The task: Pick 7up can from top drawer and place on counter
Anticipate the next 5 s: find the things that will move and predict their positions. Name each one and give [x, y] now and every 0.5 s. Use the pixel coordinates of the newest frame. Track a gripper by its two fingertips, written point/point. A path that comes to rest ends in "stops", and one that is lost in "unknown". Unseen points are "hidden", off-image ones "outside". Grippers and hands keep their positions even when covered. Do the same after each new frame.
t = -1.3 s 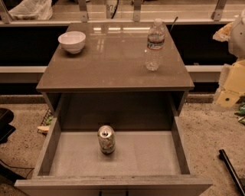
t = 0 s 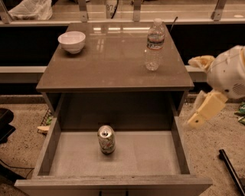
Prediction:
silver 7up can: [107, 140] [107, 140] [107, 140] [107, 140] [107, 140] [107, 140] [107, 140] [107, 140] [105, 140] [101, 142] [101, 134]
robot gripper with yellow fingers: [185, 126]/[189, 62] [153, 145]/[163, 82] [123, 147]/[138, 86] [121, 146]/[135, 89] [118, 146]/[132, 93] [114, 149]/[127, 101] [111, 154]/[124, 109] [104, 147]/[111, 119] [99, 146]/[104, 124] [96, 147]/[100, 127] [94, 139]/[98, 120]

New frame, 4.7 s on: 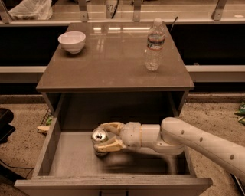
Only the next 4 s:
silver 7up can: [100, 142] [101, 123] [100, 87] [96, 58] [91, 56] [89, 60] [90, 61] [92, 60] [96, 58]
robot gripper with yellow fingers: [95, 147]/[98, 127] [93, 127]/[98, 108] [90, 86]/[97, 71] [85, 52]/[94, 41] [80, 50]/[91, 41] [79, 55]/[89, 46] [80, 58]/[91, 48] [80, 59]/[95, 48] [81, 61]/[103, 47]

